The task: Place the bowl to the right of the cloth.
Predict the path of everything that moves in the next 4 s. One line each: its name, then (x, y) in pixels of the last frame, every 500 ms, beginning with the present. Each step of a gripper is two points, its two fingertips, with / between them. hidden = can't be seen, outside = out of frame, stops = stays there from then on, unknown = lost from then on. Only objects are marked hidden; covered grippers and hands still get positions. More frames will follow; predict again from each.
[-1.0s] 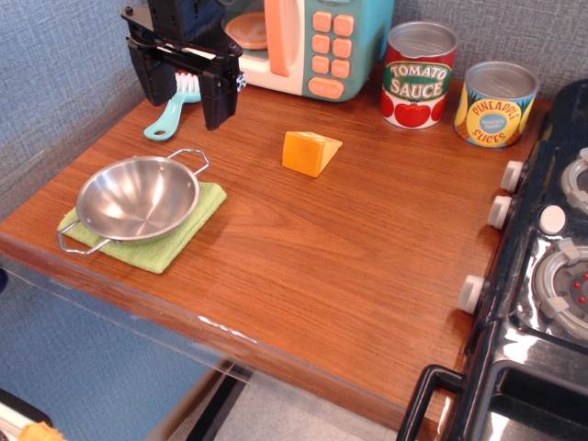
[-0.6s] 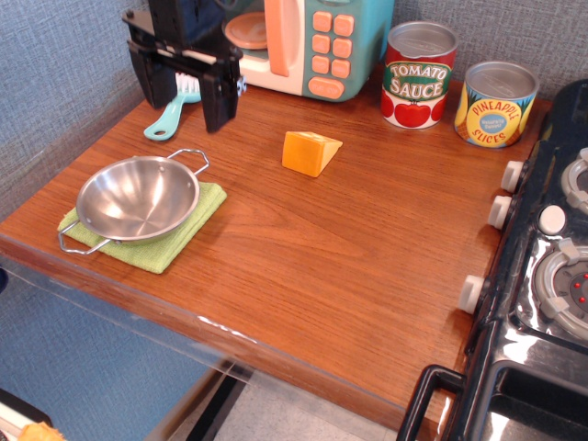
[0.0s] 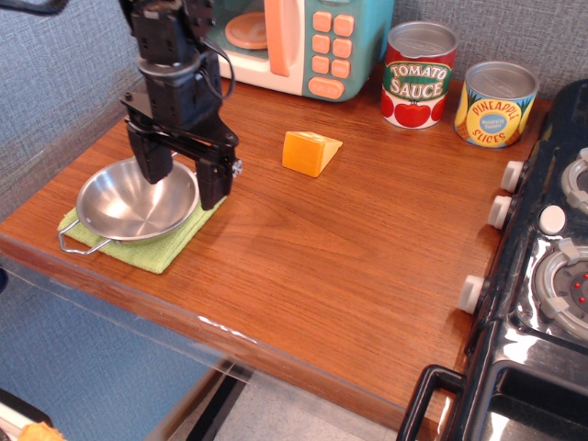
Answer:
steel bowl with wire handles: (138, 199) (138, 199) (140, 198) (150, 191) (207, 194) (302, 240) (325, 258) (331, 272) (334, 274)
black robot gripper: (157, 179)/(210, 206) (168, 209)/(215, 236) (176, 215)/(205, 233) (180, 203)/(194, 215) (222, 187)/(235, 197) (317, 240)/(329, 252) (343, 272)/(355, 287) (350, 262)/(376, 298) (277, 161)/(334, 201)

